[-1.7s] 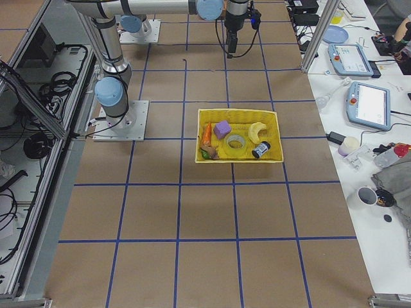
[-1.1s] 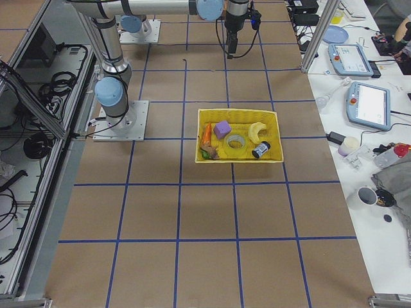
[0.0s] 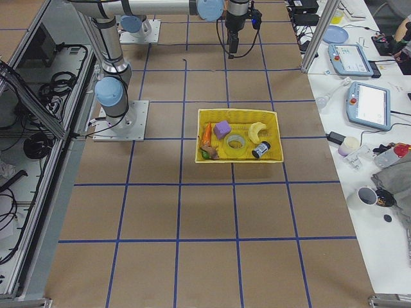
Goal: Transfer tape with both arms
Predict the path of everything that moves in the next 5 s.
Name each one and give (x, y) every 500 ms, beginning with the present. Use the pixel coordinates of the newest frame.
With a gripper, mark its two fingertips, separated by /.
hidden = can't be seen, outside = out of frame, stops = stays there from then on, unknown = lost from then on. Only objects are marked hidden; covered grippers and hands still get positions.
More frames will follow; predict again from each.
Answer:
yellow tape roll: (236, 144) (236, 144) (236, 144) (236, 144) (236, 144) (236, 144) (236, 144) (239, 141) (243, 139) (248, 133) (259, 108)
robot's right gripper: (229, 45)/(231, 58) (229, 45)/(231, 58) (230, 45)/(232, 58) (237, 50)/(241, 63) (243, 72)/(252, 86) (243, 108)/(256, 121) (239, 135)/(250, 147) (238, 145)/(243, 151) (240, 147)/(243, 150) (253, 139)/(256, 142) (267, 113)/(269, 116)

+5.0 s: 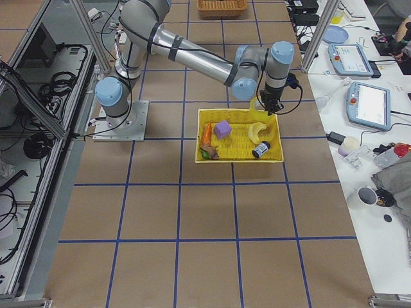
yellow tape roll: (259, 108) (254, 86) (251, 78) (247, 72) (244, 67) stops
robot's left gripper: outside/(222, 1) outside/(222, 1) outside/(222, 1) outside/(222, 1) outside/(222, 1) outside/(222, 1) outside/(227, 3) (242, 13)/(245, 18) (248, 34)/(250, 39) (247, 50)/(248, 56) (245, 56)/(245, 62)
robot's right gripper: (267, 113)/(269, 116) (260, 87)/(261, 90) (249, 70)/(250, 72) (246, 66)/(247, 68) (246, 67)/(247, 70) (250, 57)/(255, 66) (253, 44)/(257, 55) (235, 41)/(237, 53) (227, 38)/(228, 50) stops

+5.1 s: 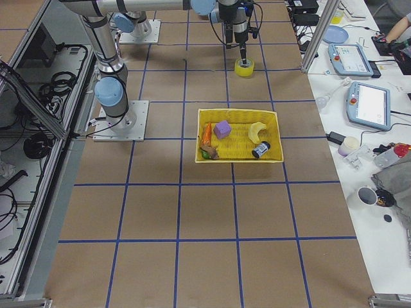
yellow tape roll: (244, 67) (248, 46) (253, 26) (255, 14) hidden hidden hidden hidden hidden hidden hidden
robot's left gripper: (245, 57)/(245, 62) (247, 57)/(247, 58) (254, 30)/(255, 32) outside outside outside outside outside outside outside outside

